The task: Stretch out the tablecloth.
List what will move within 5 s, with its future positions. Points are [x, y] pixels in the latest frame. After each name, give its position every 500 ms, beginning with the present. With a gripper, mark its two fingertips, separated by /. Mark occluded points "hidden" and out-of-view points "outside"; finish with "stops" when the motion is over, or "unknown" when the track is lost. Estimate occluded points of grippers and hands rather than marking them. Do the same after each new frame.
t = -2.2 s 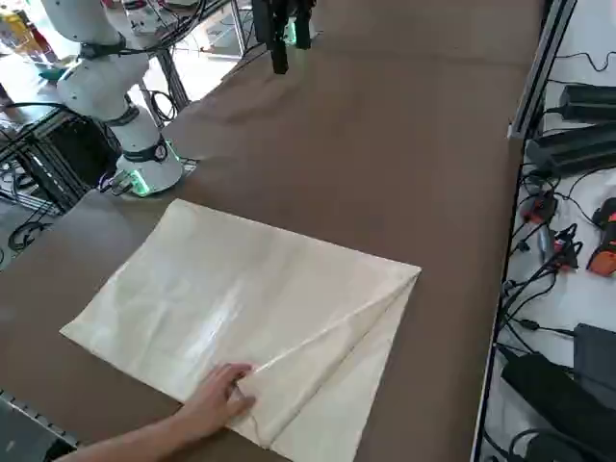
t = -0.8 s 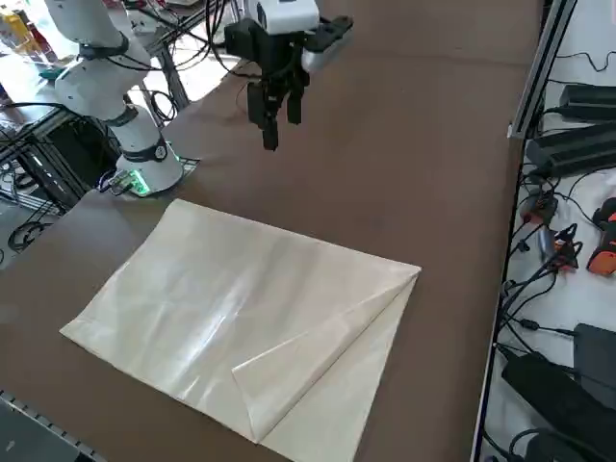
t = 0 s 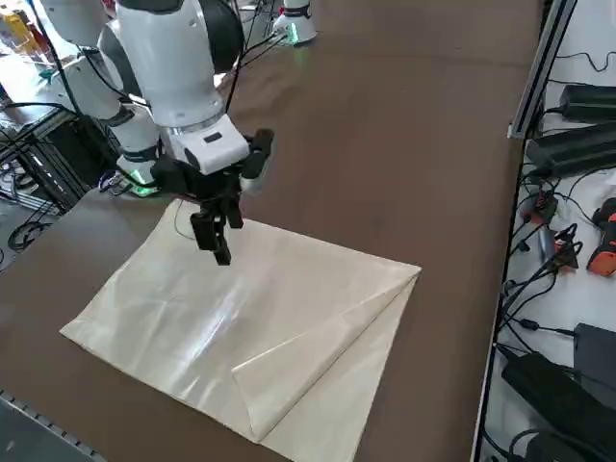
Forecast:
gripper: [224, 264]/[237, 228] [224, 311]/[227, 275] [229, 352]/[224, 317] [245, 357]/[233, 325] [254, 369]/[237, 339] [260, 382]/[243, 352] [263, 383]/[247, 355] [263, 376]/[255, 364] [263, 369]/[263, 369] [270, 364]/[270, 364] [287, 330]/[287, 329]

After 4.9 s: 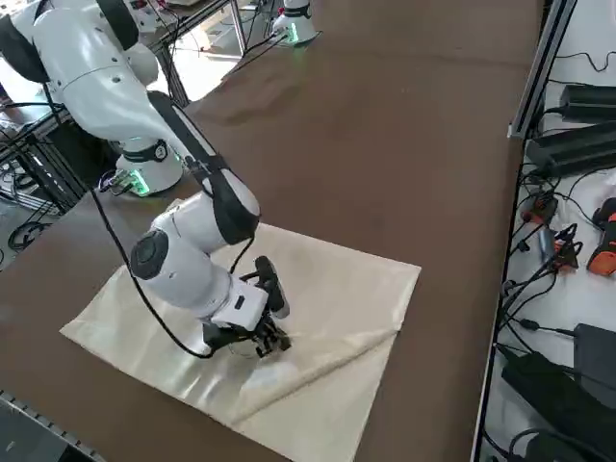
cream tablecloth: [254, 323] [254, 323] [255, 322] [256, 320] [257, 318] [260, 311] [263, 305] [265, 300] [267, 296] [269, 293] [270, 291]
gripper: [284, 341]/[284, 340] [298, 290]/[298, 289] [319, 258]/[319, 257] [344, 232]/[344, 232] [364, 224]/[364, 223] [387, 213]/[387, 213] [409, 201]/[409, 200] [423, 182]/[424, 182] [429, 173]/[429, 173] [435, 164]/[436, 164] [436, 156]/[437, 155]

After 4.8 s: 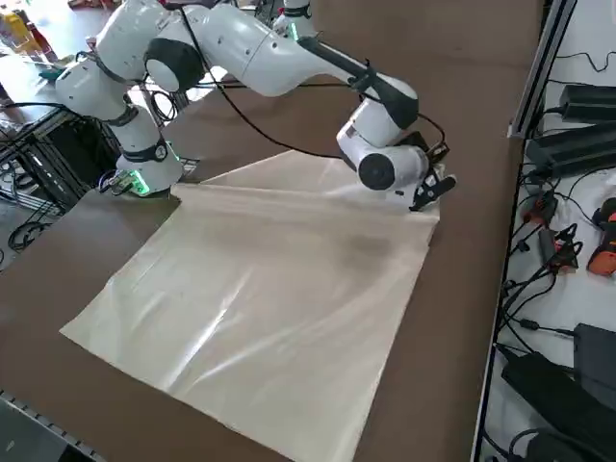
gripper: [436, 160]/[436, 160] [437, 151]/[438, 151] [441, 147]/[442, 146] [444, 143]/[445, 143] [446, 144]/[448, 143] [442, 151]/[452, 144] [436, 153]/[459, 138] [434, 144]/[461, 123] [397, 152]/[420, 128] [348, 159]/[365, 134] [313, 168]/[322, 143]

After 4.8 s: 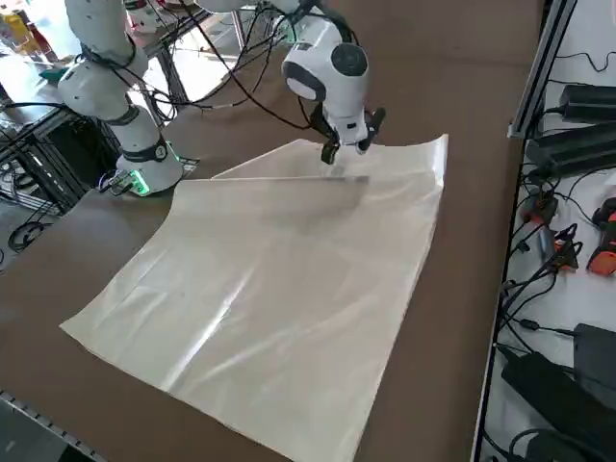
gripper: [328, 163]/[342, 138] [300, 166]/[306, 142] [290, 165]/[285, 142] [285, 168]/[272, 149] [275, 165]/[260, 148] [277, 167]/[261, 151] [280, 170]/[265, 157] [278, 167]/[273, 163] [289, 171]/[287, 169] [292, 181]/[291, 180] [295, 194]/[295, 192]

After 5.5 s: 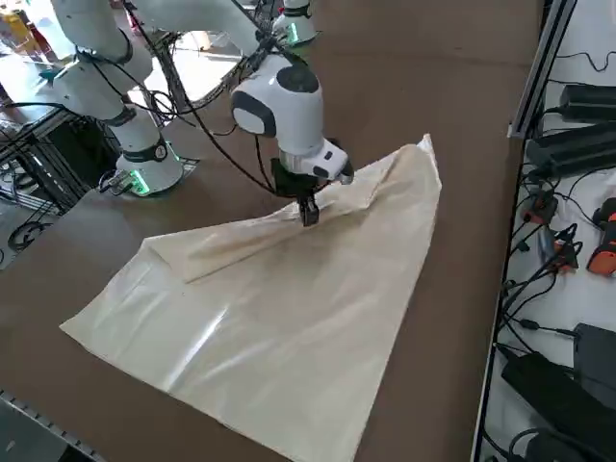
gripper: [306, 225]/[305, 221] [319, 247]/[312, 229] [327, 249]/[316, 225] [318, 247]/[317, 221] [315, 244]/[327, 221] [312, 249]/[326, 227] [309, 253]/[324, 231] [306, 258]/[322, 236] [304, 261]/[319, 240] [308, 258]/[317, 246] [313, 253]/[315, 251]

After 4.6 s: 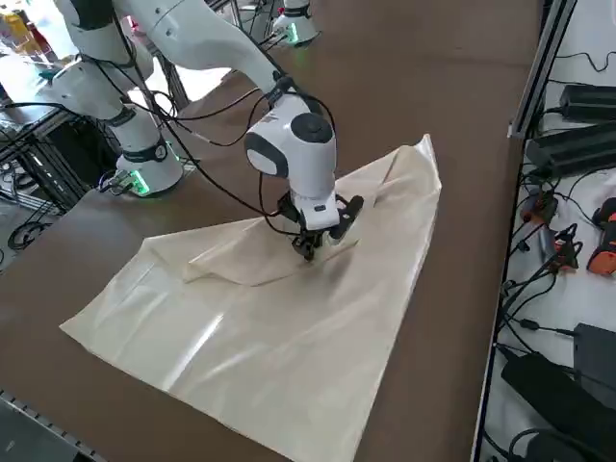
cream tablecloth: [274, 302] [274, 302] [274, 302] [275, 300] [275, 297] [276, 294] [275, 290] [273, 287] stops
gripper: [310, 257]/[316, 248] [314, 253]/[314, 252] [315, 253]/[315, 252] [310, 224]/[310, 223] [309, 189]/[309, 189] [313, 165]/[314, 165] [320, 145]/[321, 145] [316, 140]/[316, 139] [309, 136]/[309, 135] [297, 135]/[298, 134] [287, 133]/[287, 132]

